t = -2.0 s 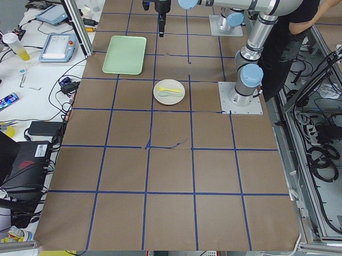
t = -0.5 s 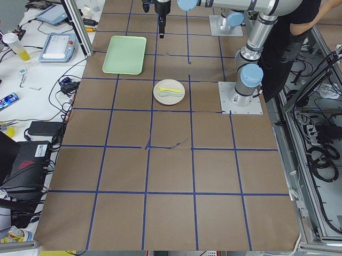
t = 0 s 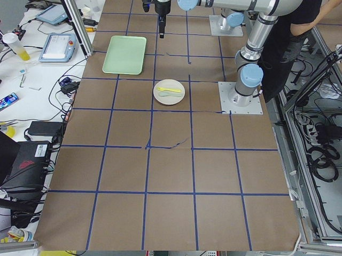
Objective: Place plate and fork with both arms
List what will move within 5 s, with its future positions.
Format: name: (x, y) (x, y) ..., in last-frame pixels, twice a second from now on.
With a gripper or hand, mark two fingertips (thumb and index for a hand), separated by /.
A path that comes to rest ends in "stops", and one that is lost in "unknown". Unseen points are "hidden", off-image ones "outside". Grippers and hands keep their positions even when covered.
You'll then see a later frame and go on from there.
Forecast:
white round plate: (169, 92) (169, 92) (169, 92) (169, 92) (169, 92) (169, 92) (168, 92) (168, 92) (157, 83) (144, 73) (134, 65)
yellow plastic fork: (169, 90) (169, 90) (169, 90) (169, 90) (169, 90) (169, 90) (168, 90) (168, 90) (157, 81) (144, 71) (134, 62)
pale green spoon: (170, 94) (170, 94) (170, 94) (170, 94) (170, 94) (170, 95) (169, 95) (169, 95) (158, 86) (146, 76) (135, 67)
robot's left gripper: (162, 39)/(162, 28) (162, 42)/(162, 32) (162, 70)/(162, 59) (164, 99)/(164, 87) (169, 110)/(169, 99) (170, 109)/(170, 103) (169, 106)/(169, 105) (166, 104)/(166, 103) (159, 98)/(159, 97) (149, 87)/(149, 86) (134, 76)/(134, 76)

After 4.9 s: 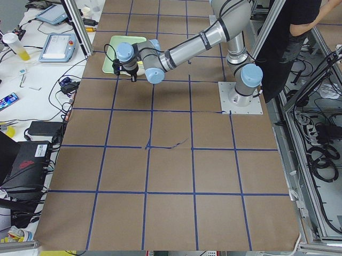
white round plate: (134, 65) hidden hidden (122, 52) stops
yellow plastic fork: (134, 62) hidden hidden hidden hidden hidden hidden (122, 50) stops
pale green spoon: (135, 67) hidden hidden hidden hidden hidden hidden (123, 54) stops
robot's left gripper: (136, 77)/(136, 77) (124, 69)/(124, 69) (121, 62)/(121, 62) (122, 62)/(122, 61) (123, 63)/(122, 62) (122, 64)/(122, 54) (129, 65)/(128, 52) (141, 63)/(140, 51) (147, 48)/(147, 36) (152, 38)/(153, 27) (154, 40)/(155, 30)

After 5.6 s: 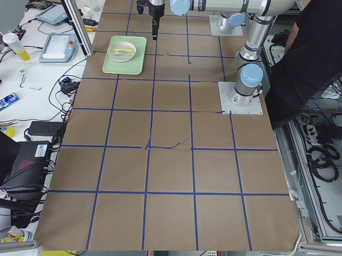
yellow plastic fork: (122, 50) (122, 50) (122, 50) (122, 50) (122, 50) (122, 50) (122, 49) (123, 47) (124, 43) (126, 40) (127, 39)
person's hand: outside outside outside (298, 69)/(292, 69) (295, 54)/(291, 54) (294, 44)/(290, 45) outside outside outside (279, 36)/(277, 37) outside
robot's right gripper: (143, 11)/(143, 3) (130, 32)/(131, 25) (127, 46)/(128, 39) (127, 49)/(127, 45) (126, 52)/(127, 48) (127, 53)/(128, 50) (127, 52)/(128, 50) (126, 46)/(126, 45) (129, 40)/(129, 38) (132, 40)/(132, 39) (132, 42)/(133, 40)

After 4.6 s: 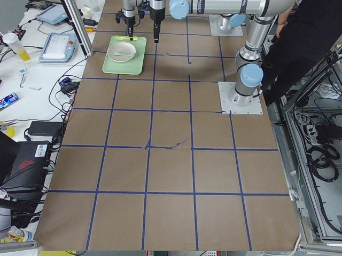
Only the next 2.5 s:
person's hand: (279, 36)/(277, 37) outside outside outside outside (309, 44)/(304, 44)
robot's right gripper: (132, 41)/(132, 40) (132, 42)/(133, 40) (134, 32)/(134, 25) (151, 5)/outside outside outside

